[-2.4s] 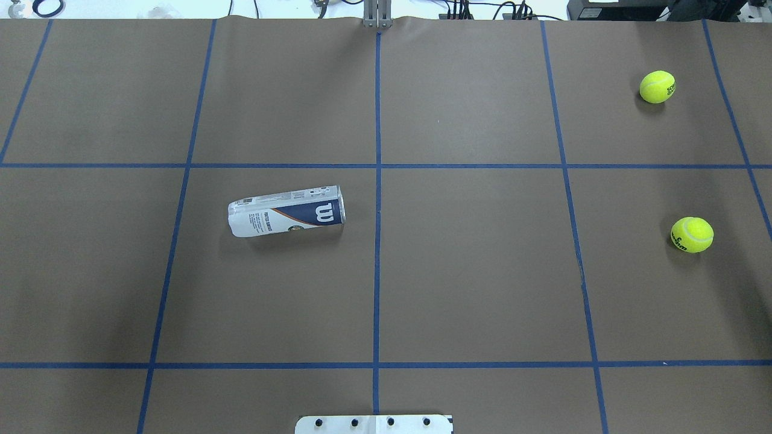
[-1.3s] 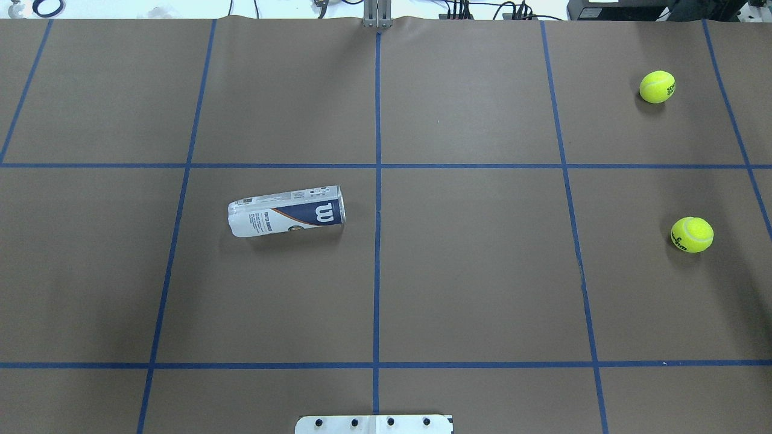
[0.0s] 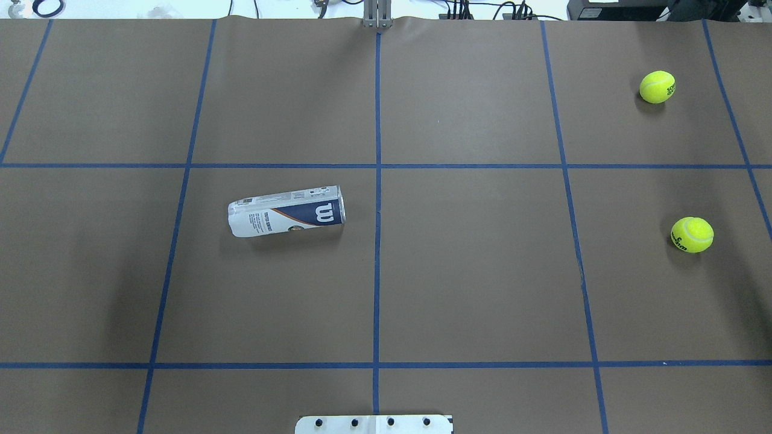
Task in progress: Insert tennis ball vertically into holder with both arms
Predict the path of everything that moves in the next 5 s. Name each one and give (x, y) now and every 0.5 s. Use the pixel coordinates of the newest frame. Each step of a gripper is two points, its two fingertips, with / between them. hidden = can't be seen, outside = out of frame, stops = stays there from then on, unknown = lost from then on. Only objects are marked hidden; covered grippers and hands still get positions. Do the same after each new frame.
robot's left gripper: outside outside outside (96, 69)/(115, 109) (185, 99)/(195, 142) (253, 125)/(260, 170) (304, 160)/(305, 206) (319, 163)/(323, 206) (320, 170)/(329, 212) (327, 177)/(336, 218) (329, 186)/(337, 226)

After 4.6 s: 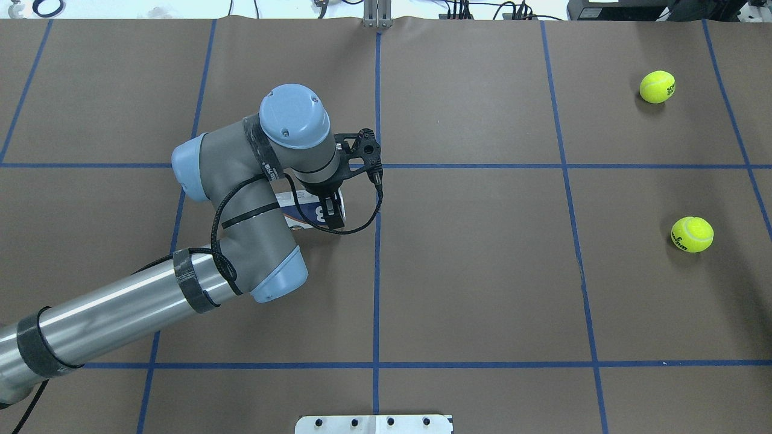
white and blue tennis ball can: (287, 212) (287, 212) (287, 215) (287, 215) (291, 208) (304, 182) (343, 154) (387, 130) (392, 97) (383, 135) (385, 164)
robot's left gripper: (327, 178)/(336, 218) (330, 187)/(337, 227) (333, 192)/(340, 232) (334, 194)/(341, 233) (336, 194)/(341, 228) (348, 161)/(354, 196) (386, 114)/(399, 153) (416, 83)/(436, 120) (395, 40)/(421, 71) (378, 85)/(402, 113) (384, 124)/(407, 152)

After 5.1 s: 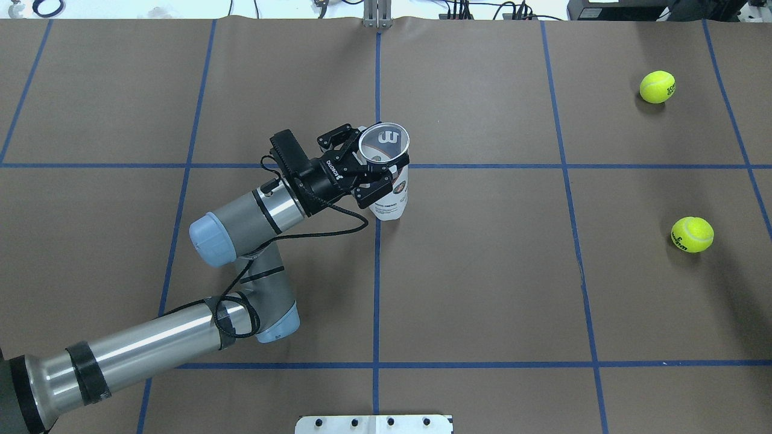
yellow tennis ball: (692, 234) (692, 234) (692, 234) (692, 234) (692, 234) (692, 234) (692, 234) (690, 234) (675, 219) (612, 168) (519, 137)
robot's left gripper: (384, 126)/(407, 155) (384, 127)/(407, 157) (388, 131)/(409, 163) (389, 132)/(411, 164) (389, 132)/(411, 164) (389, 132)/(411, 164) (389, 133)/(411, 165) (389, 133)/(411, 165) (389, 134)/(411, 166) stops
robot's right gripper: outside (744, 152)/outside (713, 168)/(765, 170) (682, 197)/(731, 194) (692, 225)/(737, 217) (685, 240)/(729, 230) (677, 240)/(720, 229) (679, 239)/(710, 231) (664, 226)/(694, 221) (601, 168)/(633, 170) (505, 132)/(542, 142)

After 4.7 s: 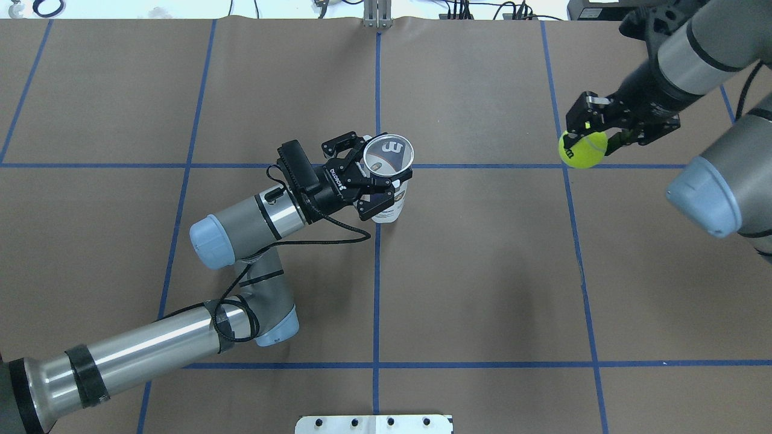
yellow tennis ball: (583, 146) (479, 132) (426, 136) (389, 142) (390, 148) (389, 157) (388, 165) (385, 174) (382, 185) (380, 190) hidden
robot's right gripper: (568, 147)/(602, 152) (461, 127)/(499, 141) (379, 126)/(419, 142) (370, 135)/(409, 148) (370, 141)/(409, 152) (373, 143)/(414, 153) (364, 137)/(422, 150) (368, 137)/(426, 148) (400, 135)/(458, 141) (422, 126)/(479, 130) (477, 113)/(532, 111)

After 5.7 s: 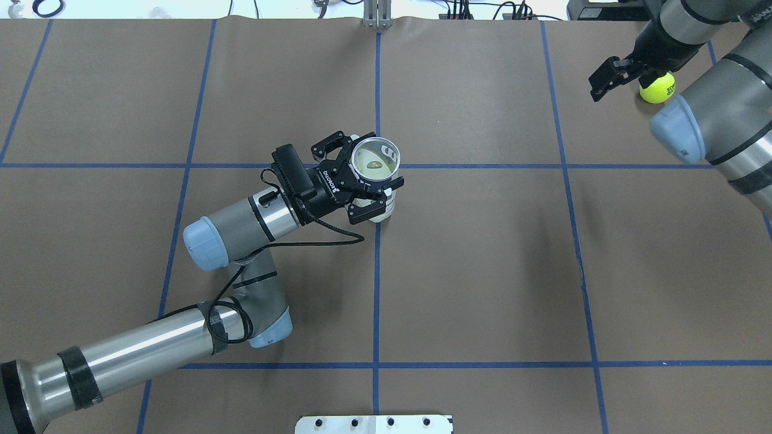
yellow tennis ball: (657, 87) (657, 87) (658, 87) (658, 86) (658, 74) (621, 56) (560, 60) (474, 105) (397, 140) (391, 150) (384, 160)
robot's right gripper: (592, 98)/(637, 86) (635, 103)/(671, 90) (649, 98)/(686, 81) (641, 96)/(677, 77) (644, 83)/(672, 70) (609, 56)/(639, 51) (540, 58)/(572, 66) (445, 101)/(483, 115) (377, 132)/(418, 146) (361, 134)/(402, 148) (353, 130)/(395, 142)

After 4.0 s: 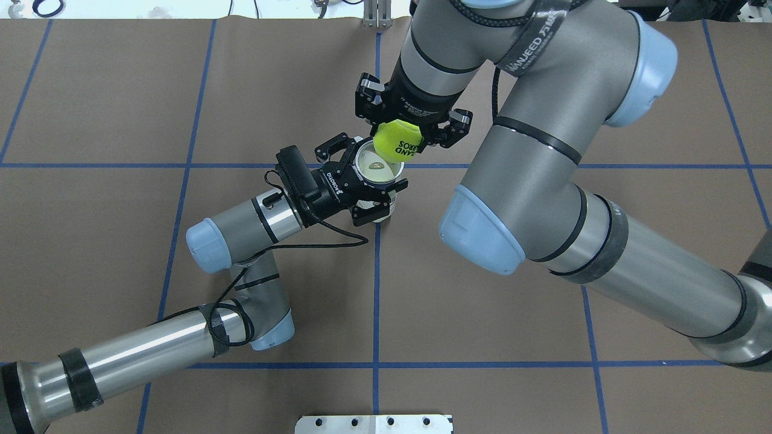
yellow tennis ball: (397, 140) (391, 150) (385, 160) (379, 175) stops
robot's left gripper: (380, 139)/(406, 180) (381, 139)/(407, 180) (380, 139)/(406, 180) (380, 139)/(406, 180) (380, 137)/(406, 178) (375, 106)/(403, 148) (332, 97)/(360, 139) (277, 77)/(305, 115) (190, 50)/(220, 85) (61, 23)/(92, 51) outside
robot's right gripper: (378, 131)/(419, 146) (362, 135)/(403, 148) (353, 130)/(395, 143) (349, 125)/(408, 139) (353, 120)/(412, 134) (413, 93)/(471, 99) (542, 73)/(595, 66) (683, 66)/(730, 50) outside outside outside

